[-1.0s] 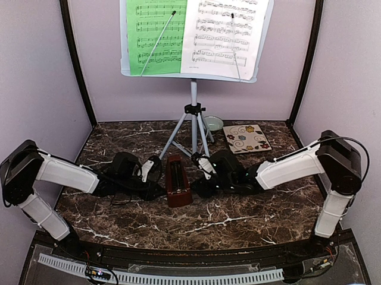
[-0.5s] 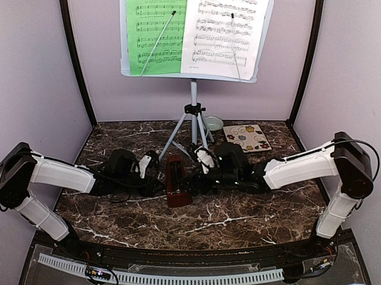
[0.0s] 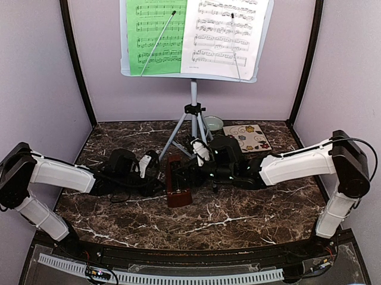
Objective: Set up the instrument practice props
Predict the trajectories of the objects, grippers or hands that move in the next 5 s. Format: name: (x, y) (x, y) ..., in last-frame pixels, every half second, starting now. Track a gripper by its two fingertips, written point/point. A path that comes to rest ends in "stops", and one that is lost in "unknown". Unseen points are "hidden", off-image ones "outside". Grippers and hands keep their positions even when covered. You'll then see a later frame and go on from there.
robot's left gripper: (159, 184)/(164, 187) (159, 184)/(164, 186) (156, 179)/(162, 182) (155, 178)/(161, 181) (154, 176)/(160, 179) (154, 176)/(160, 178) (153, 175)/(160, 177) (152, 172)/(160, 175) (144, 167)/(153, 169) (112, 149)/(126, 147) (110, 147)/(128, 145)
robot's right gripper: (174, 173)/(185, 165) (175, 172)/(184, 167) (175, 183)/(189, 173) (174, 187)/(186, 178) (171, 188)/(183, 180) (170, 187)/(185, 178) (167, 181)/(186, 168) (181, 171)/(204, 161) (212, 167)/(235, 160) (236, 149)/(258, 146) (234, 146)/(256, 143)

